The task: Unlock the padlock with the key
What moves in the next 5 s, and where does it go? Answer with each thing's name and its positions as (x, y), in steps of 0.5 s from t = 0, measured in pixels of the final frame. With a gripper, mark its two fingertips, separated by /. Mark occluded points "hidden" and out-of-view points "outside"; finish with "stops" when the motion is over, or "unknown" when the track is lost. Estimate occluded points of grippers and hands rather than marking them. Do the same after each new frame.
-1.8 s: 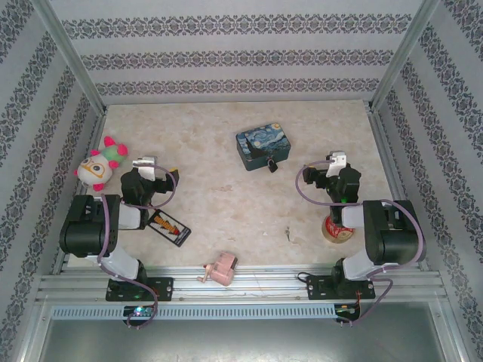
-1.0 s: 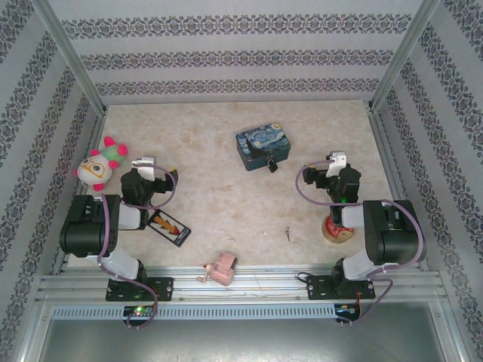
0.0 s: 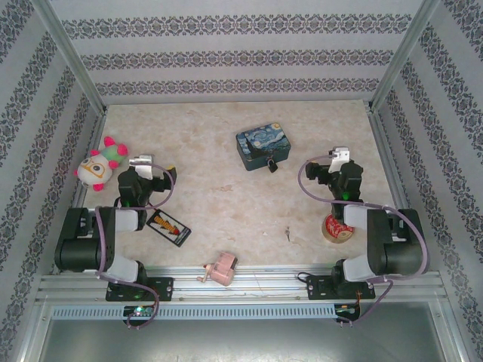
small metal key: (288, 234) (288, 234) (288, 234) (288, 234) (288, 234) (288, 234) (288, 234) hidden hidden (265, 170) (250, 158)
robot's left gripper: (146, 164)/(171, 167) (129, 162)/(156, 160) (140, 169)/(166, 166) (161, 175)/(187, 172) (155, 174)/(180, 167) (154, 175)/(179, 167) (153, 175)/(178, 167) (153, 175)/(178, 167) (153, 172)/(179, 166) (176, 167)/(200, 172) (225, 172)/(242, 190)
robot's right gripper: (312, 160)/(337, 159) (314, 156)/(341, 157) (307, 176)/(326, 177) (299, 207)/(313, 208) (295, 218)/(306, 219) (287, 225)/(296, 226) (285, 229)/(293, 230) (286, 230)/(287, 230) (278, 215)/(278, 215) (266, 170)/(266, 171) (252, 154)/(252, 154)

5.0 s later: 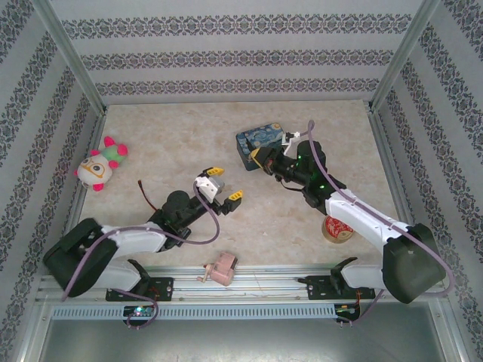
small metal key: (250, 158) (246, 157) (246, 157) (244, 157) (235, 156) (226, 168) (222, 183) (221, 190) stops
robot's left gripper: (224, 172)/(242, 190) (242, 160)/(252, 171) (242, 158)/(251, 166) (244, 158)/(248, 161) (240, 163)/(240, 163) (219, 175)/(219, 175) (217, 190)/(217, 190) (217, 195)/(217, 195) (218, 196)/(218, 196) (218, 196)/(218, 196) (215, 194)/(217, 200)
robot's right gripper: (252, 154)/(252, 154) (248, 153)/(248, 153) (248, 153)/(248, 153) (247, 155)/(247, 155) (246, 157)/(246, 158) (249, 159)/(254, 157) (235, 186)/(238, 179) (223, 192)/(224, 186) (223, 193)/(224, 188) (222, 194)/(223, 190) (223, 192)/(223, 192)

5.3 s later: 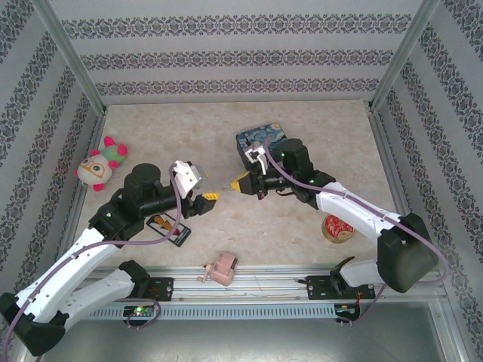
small metal key: (228, 187) (242, 165) (241, 159) (241, 156) (240, 156) (238, 160) (235, 164) (235, 176) (247, 190) (250, 193) (250, 196)
robot's left gripper: (210, 178)/(219, 195) (216, 162)/(228, 170) (226, 151)/(234, 153) (234, 151)/(238, 152) (236, 152)/(240, 153) (238, 151)/(238, 151) (234, 158)/(235, 158) (231, 173)/(231, 173) (248, 188)/(248, 188) (250, 191)/(250, 191) (250, 192)/(250, 192)
robot's right gripper: (232, 185)/(232, 185) (246, 165)/(246, 165) (245, 158)/(245, 158) (245, 155)/(245, 155) (244, 154)/(244, 154) (244, 154)/(244, 154) (246, 155)/(249, 156) (260, 168)/(267, 166) (261, 181)/(267, 176) stops

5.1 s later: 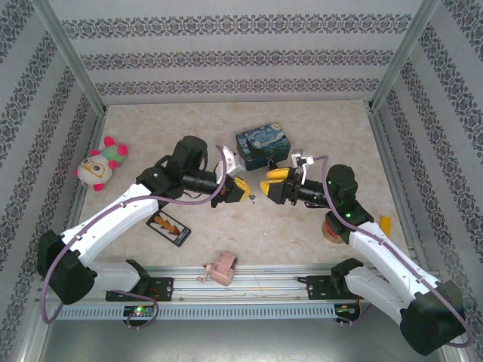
small metal key: (251, 196) (252, 200) (252, 198) (252, 195) (253, 190) (268, 179) (295, 172) (310, 173) stops
robot's left gripper: (250, 193)/(250, 193) (252, 196)/(252, 197) (251, 194)/(251, 194) (251, 189)/(251, 189) (249, 185)/(249, 185) (238, 159)/(247, 178) (236, 159)/(256, 167) (250, 175)/(275, 179) (258, 179)/(282, 179) (258, 180)/(278, 179) (255, 167)/(265, 165)
robot's right gripper: (261, 184)/(267, 175) (256, 190)/(259, 181) (252, 194)/(254, 188) (252, 195)/(252, 191) (251, 192)/(251, 192) (265, 183)/(265, 183) (300, 173)/(300, 173) (312, 177)/(312, 177) stops

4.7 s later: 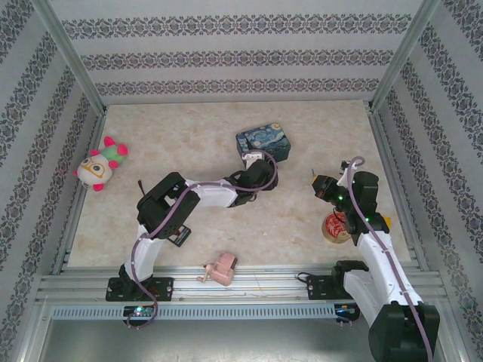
blue Starry Night tin box: (263, 146) (262, 144) (261, 143) (261, 142) (260, 142) (260, 141) (260, 141) (260, 140) (260, 140) (258, 143) (251, 150)
robot's left gripper: (257, 176)/(272, 174) (250, 162)/(260, 160) (247, 163)/(264, 160) (253, 162)/(273, 161) (250, 164)/(268, 164) (254, 163)/(265, 164) (252, 163)/(271, 165) (252, 159)/(269, 161) (256, 160)/(261, 160) (252, 163)/(257, 163) (242, 170)/(248, 171)

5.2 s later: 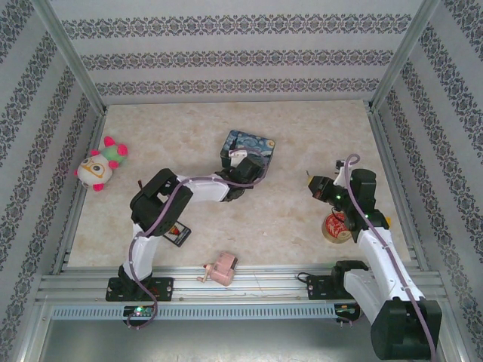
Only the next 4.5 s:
small metal key: (309, 175) (300, 180) (301, 184) (298, 192) (298, 192) (298, 193) (298, 193) (296, 195) (291, 200) (283, 201)
blue Starry Night tin box: (248, 153) (232, 161) (238, 165) stops
robot's left gripper: (237, 173)/(242, 173) (226, 183)/(232, 182) (241, 187)/(246, 186) (243, 189)/(249, 188) (243, 190)/(253, 189) (243, 190)/(262, 188) (242, 189)/(254, 188) (246, 188)/(249, 188) stops
robot's right gripper: (309, 180)/(309, 180) (301, 185)/(301, 185) (303, 190)/(303, 190) (299, 196)/(299, 196) (298, 197)/(298, 197) (298, 197)/(299, 197) (298, 197)/(298, 197) (299, 197)/(299, 197) (295, 203)/(295, 204) (282, 204)/(282, 204)

